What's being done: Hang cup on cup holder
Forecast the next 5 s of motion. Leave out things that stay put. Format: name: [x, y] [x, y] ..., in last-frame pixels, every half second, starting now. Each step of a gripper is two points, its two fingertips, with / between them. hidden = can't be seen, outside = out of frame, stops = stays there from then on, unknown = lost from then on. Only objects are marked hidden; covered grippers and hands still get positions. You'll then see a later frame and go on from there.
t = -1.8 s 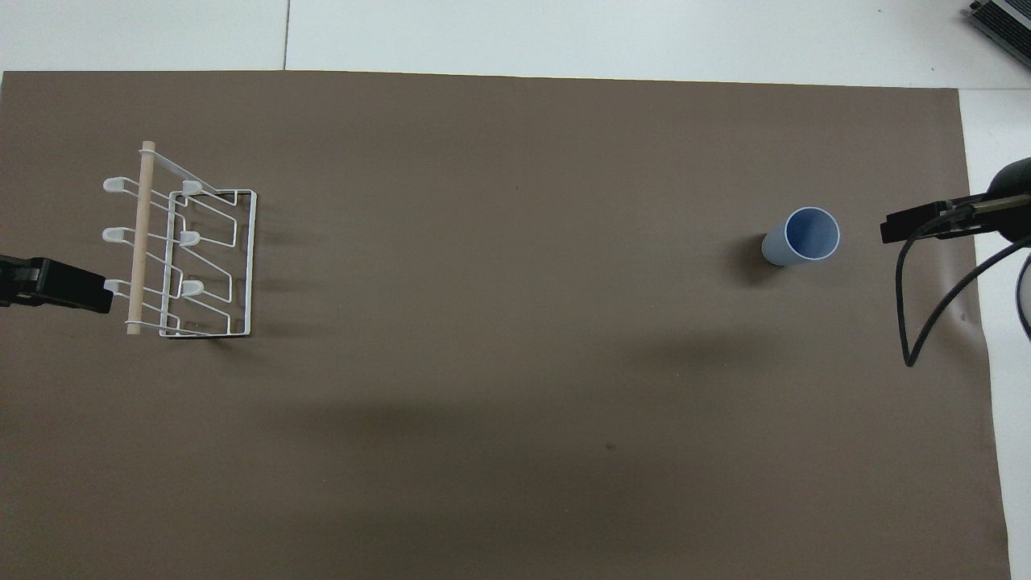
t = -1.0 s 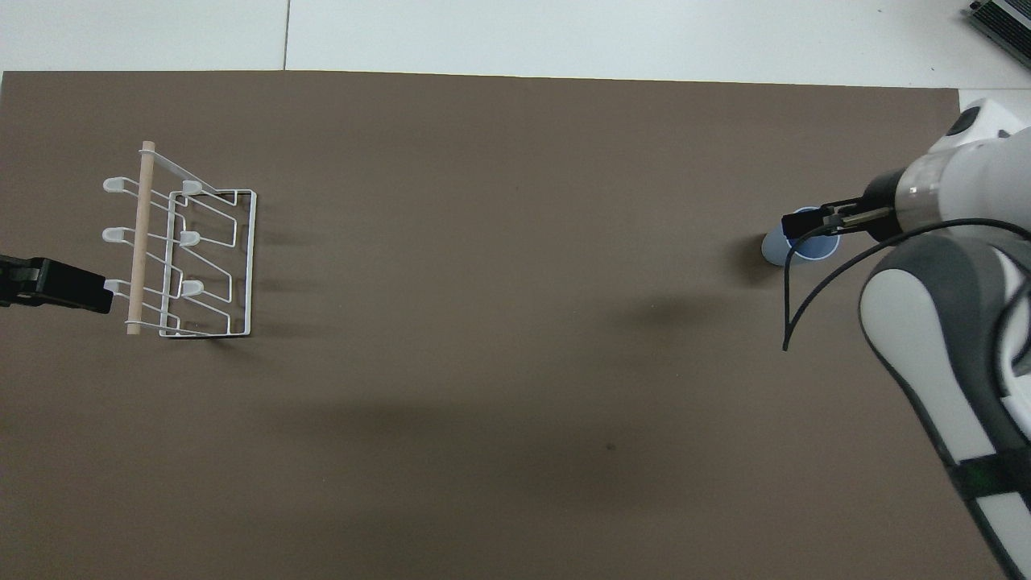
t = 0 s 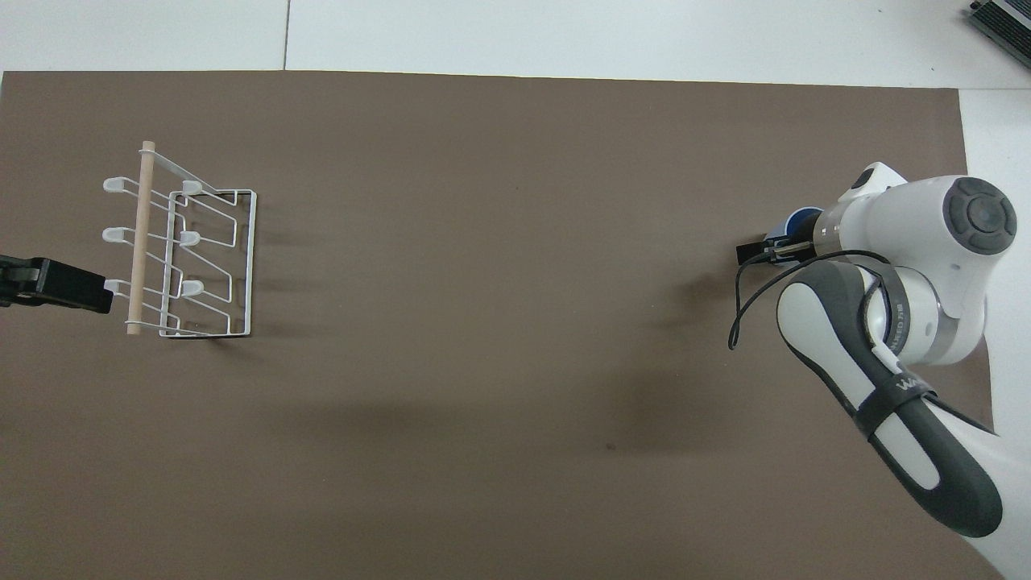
blue plastic cup: [802, 237] [803, 239] [810, 237] [841, 227] [850, 223] [693, 240] [501, 286] [453, 301] [480, 283] [487, 284] [490, 287]
robot's left gripper: [99, 300]/[5, 294] [99, 300]/[5, 294] [99, 300]/[5, 294] [99, 300]/[5, 294] [99, 300]/[5, 294] [99, 300]/[5, 294] [99, 301]/[6, 295] [111, 326]/[39, 284] [160, 350]/[132, 276] [259, 351]/[240, 270] [319, 355]/[305, 273]
robot's right gripper: [797, 247]/[742, 255] [780, 252]/[749, 257] [782, 247]/[779, 248] [809, 231]/[806, 231] [868, 236]/[864, 236] [660, 232]/[657, 233] [469, 299]/[465, 300] [424, 311]/[419, 313] [448, 291]/[444, 291] [460, 289]/[456, 289] [461, 288]/[456, 288]

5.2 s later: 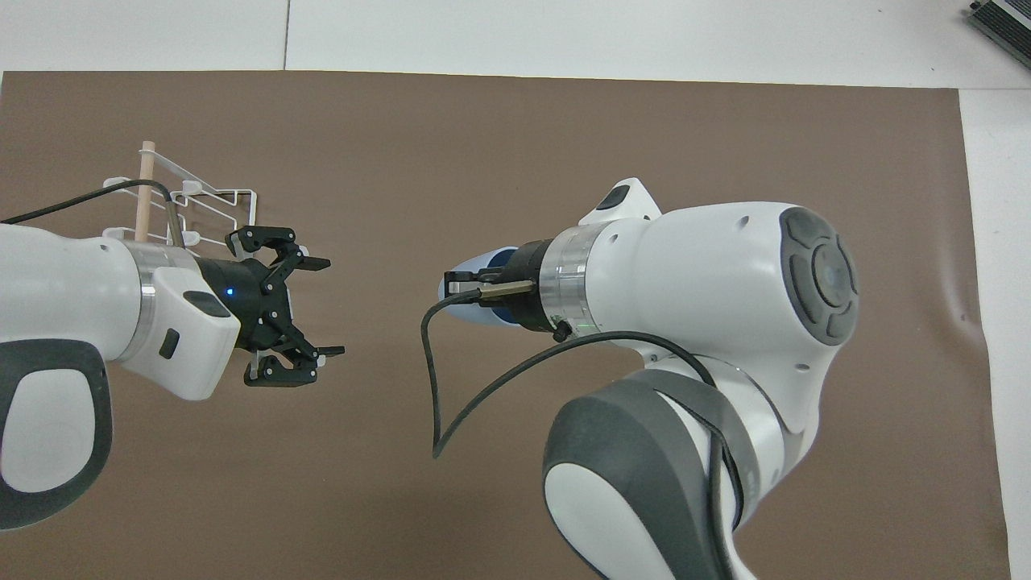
blue plastic cup: [490, 287] [490, 287] [490, 287] [490, 287] [490, 287] [490, 287] [490, 287] [490, 287] [490, 286] [491, 285] [452, 277]
robot's left gripper: [333, 345]/[319, 266] [377, 337]/[362, 261] [416, 335]/[400, 262] [459, 343]/[440, 268] [474, 333]/[453, 257] [486, 332]/[463, 257] [498, 326]/[476, 252] [500, 320]/[480, 255] [501, 323]/[481, 258] [495, 323]/[475, 259] [449, 313]/[431, 251]
robot's right gripper: [461, 288]/[456, 288] [461, 288]/[457, 288] [462, 287]/[458, 287] [462, 288]/[458, 288] [462, 288]/[458, 288] [462, 288]/[458, 288] [462, 288]/[458, 288] [464, 288]/[460, 288] [479, 280]/[466, 280] [509, 281]/[458, 278] [531, 281]/[462, 277]

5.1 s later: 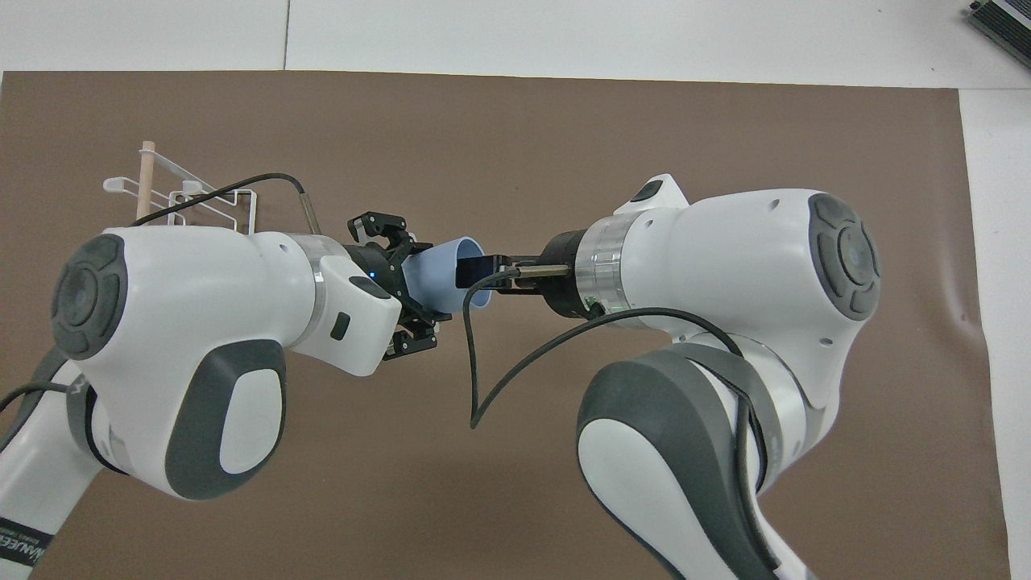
blue plastic cup: [446, 275] [343, 260] hidden hidden [132, 193] hidden hidden hidden hidden hidden [229, 200]
robot's left gripper: [442, 311]/[425, 249] [338, 295]/[323, 234] [206, 268]/[190, 203] [159, 266]/[150, 201] [149, 232]/[146, 167] [109, 210]/[107, 143] [136, 203]/[135, 141] [142, 207]/[136, 146] [141, 210]/[136, 149] [131, 210]/[128, 137] [120, 219]/[87, 146]
robot's right gripper: [531, 281]/[462, 277] [531, 281]/[462, 277] [556, 270]/[485, 275] [585, 253]/[513, 268] [666, 220]/[592, 235] [767, 196]/[689, 222] [809, 233]/[726, 257] [869, 284]/[776, 297] [927, 303]/[827, 311] [988, 318]/[891, 324] [972, 326]/[878, 333]

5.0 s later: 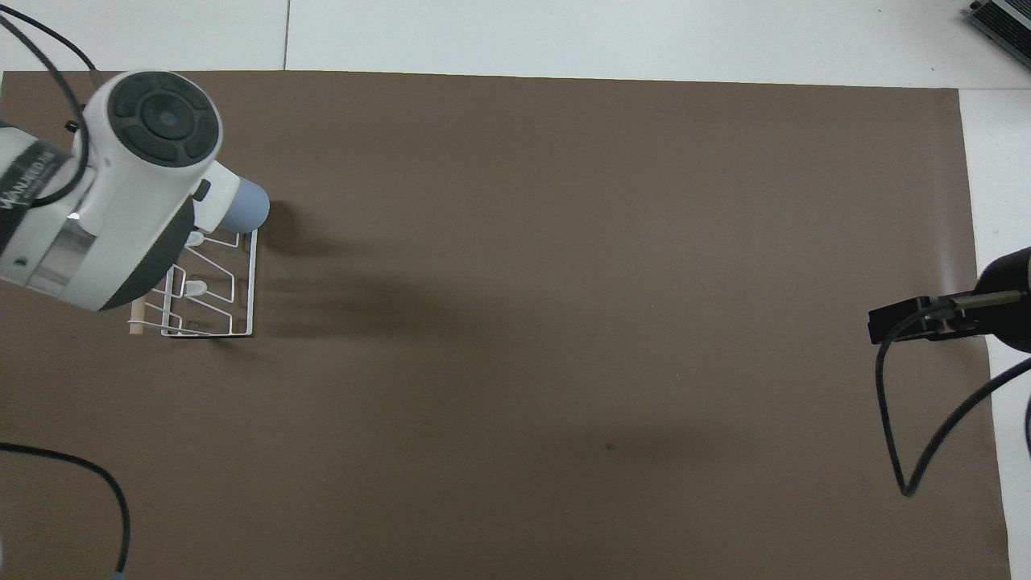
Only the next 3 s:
robot's left gripper: [122, 220]/[91, 146] [124, 230]/[74, 165] [141, 266]/[72, 215] [142, 264]/[71, 218] [149, 281]/[68, 258] [84, 288]/outside [79, 266]/outside
robot's right gripper: [973, 326]/[879, 333] [934, 326]/[847, 333] [937, 327]/[849, 334] [946, 327]/[856, 333] stops

